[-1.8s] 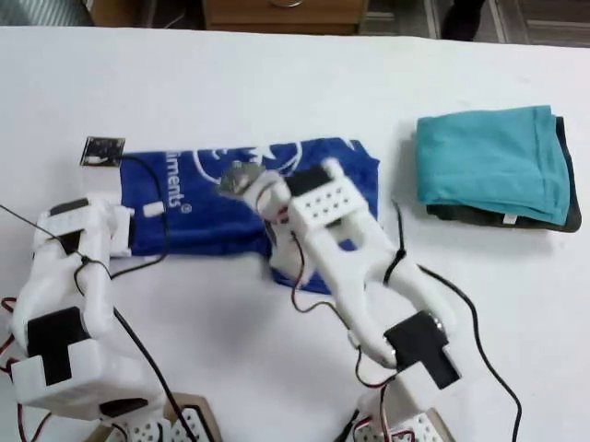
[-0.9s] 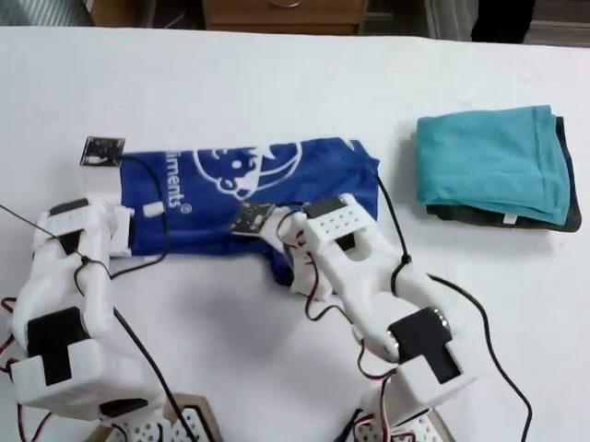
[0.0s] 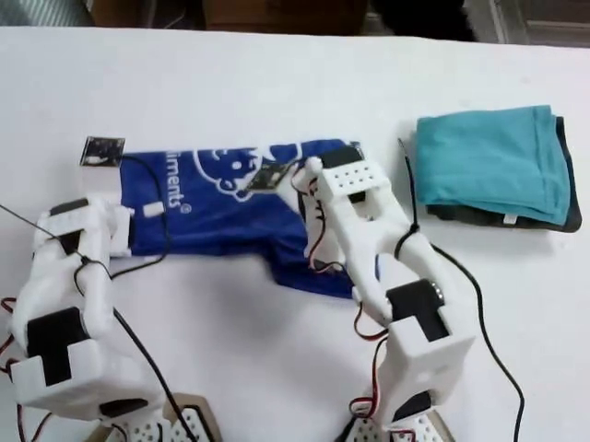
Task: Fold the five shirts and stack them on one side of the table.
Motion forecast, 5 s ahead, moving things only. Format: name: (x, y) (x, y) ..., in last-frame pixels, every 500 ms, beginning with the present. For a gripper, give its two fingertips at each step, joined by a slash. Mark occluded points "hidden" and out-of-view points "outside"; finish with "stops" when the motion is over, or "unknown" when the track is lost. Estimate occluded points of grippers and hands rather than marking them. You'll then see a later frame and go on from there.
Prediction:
blue T-shirt with white print: (245, 209) (245, 209) (245, 210) (245, 211) (245, 212) (245, 212) (245, 212) (243, 210) (237, 197) stops
right gripper: (337, 275)/(363, 262) (319, 290)/(348, 278) (324, 298)/(342, 289) (326, 296)/(337, 290) (327, 296)/(339, 289) (326, 299)/(338, 292) (320, 290)/(329, 285) (308, 265)/(315, 262) (324, 206)/(332, 203) (331, 182)/(338, 179) (343, 162)/(355, 157)

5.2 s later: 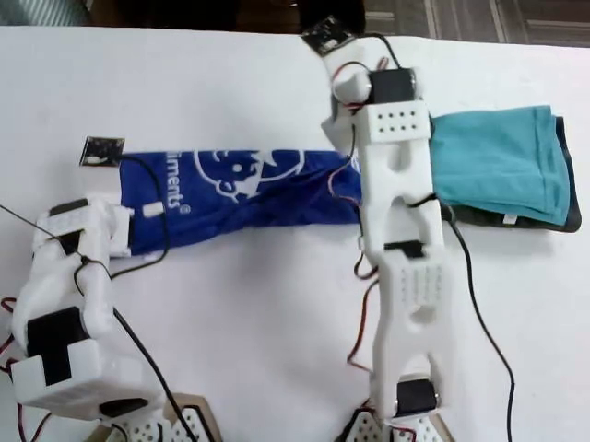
right gripper: (348, 154)/(361, 148) (320, 211)/(328, 207) (309, 216)/(316, 212) (291, 207)/(299, 202) (279, 202)/(287, 197) (274, 205)/(282, 201) (281, 209)/(289, 205) (336, 216)/(344, 213) (372, 215)/(380, 213) (341, 197)/(348, 194) (329, 222)/(336, 218)

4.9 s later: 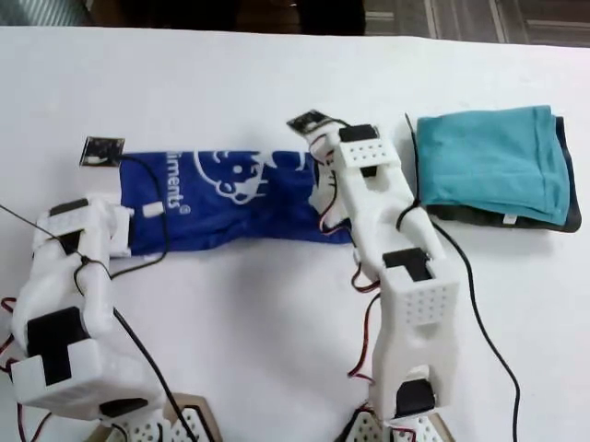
blue T-shirt with white print: (237, 200) (237, 200) (237, 200) (237, 201) (237, 201) (237, 201) (237, 201) (237, 201) (237, 201) (227, 202) (204, 203)
left gripper: (109, 234)/(116, 234) (109, 234)/(116, 234) (108, 234)/(115, 234) (109, 234)/(116, 234) (109, 234)/(116, 234) (109, 234)/(116, 234) (103, 228)/(111, 228) (77, 200)/(85, 200) (90, 207)/(116, 210) (93, 210)/(120, 213) (92, 203)/(99, 204)
right gripper: (336, 224)/(344, 220) (300, 215)/(307, 211) (255, 228)/(263, 223) (266, 234)/(273, 229) (335, 200)/(343, 197) (376, 264)/(384, 261) (410, 313)/(418, 311) (411, 308)/(419, 307) stops

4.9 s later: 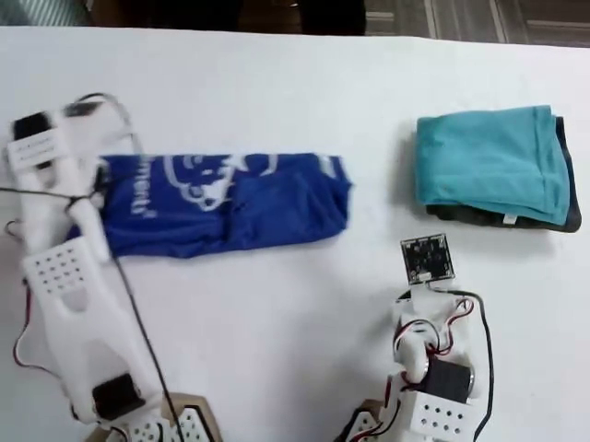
blue T-shirt with white print: (206, 203) (194, 203) (195, 202) (214, 200) (230, 201) (230, 203) (230, 203) (225, 202) stops
left gripper: (85, 206)/(92, 207) (120, 188)/(128, 189) (165, 180)/(173, 181) (226, 185)/(233, 188) (272, 192)/(295, 198) (183, 166)/(193, 168) (181, 186)/(189, 188) (164, 181)/(172, 183) (146, 184)/(154, 186) (123, 218)/(132, 218) (101, 251)/(109, 250)
right gripper: (411, 308)/(419, 307) (411, 308)/(419, 307) (411, 308)/(419, 307) (411, 308)/(419, 307) (411, 308)/(419, 307) (411, 308)/(419, 307) (411, 308)/(419, 307) (411, 308)/(419, 307) (410, 303)/(418, 301) (403, 276)/(412, 273) (397, 248)/(406, 245)

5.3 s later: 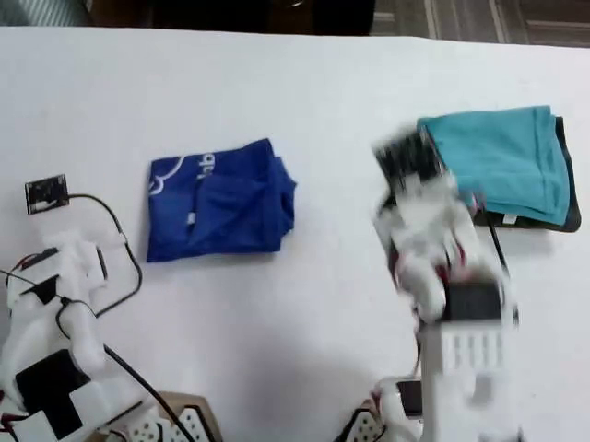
right gripper: (393, 232)/(402, 228) (233, 203)/(241, 198) (193, 203)/(200, 198) (233, 206)/(241, 203) (247, 195)/(254, 192) (233, 210)/(240, 206) (228, 221)/(236, 216) (235, 224)/(242, 219) (241, 227)/(249, 223) (248, 232)/(255, 227) (254, 239)/(261, 234)

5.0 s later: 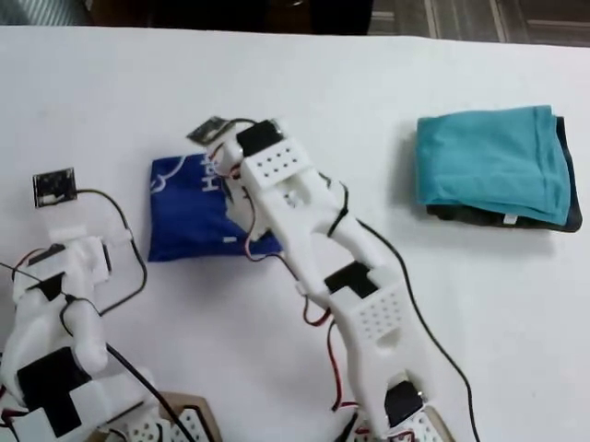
right gripper: (254, 239)/(261, 234) (251, 232)/(258, 227) (253, 183)/(260, 180) (283, 175)/(294, 170) (284, 185)/(305, 177) (269, 199)/(300, 193) (263, 203)/(297, 201) (254, 200)/(294, 197) (247, 199)/(290, 195) (252, 209)/(288, 205) (259, 208)/(279, 205)

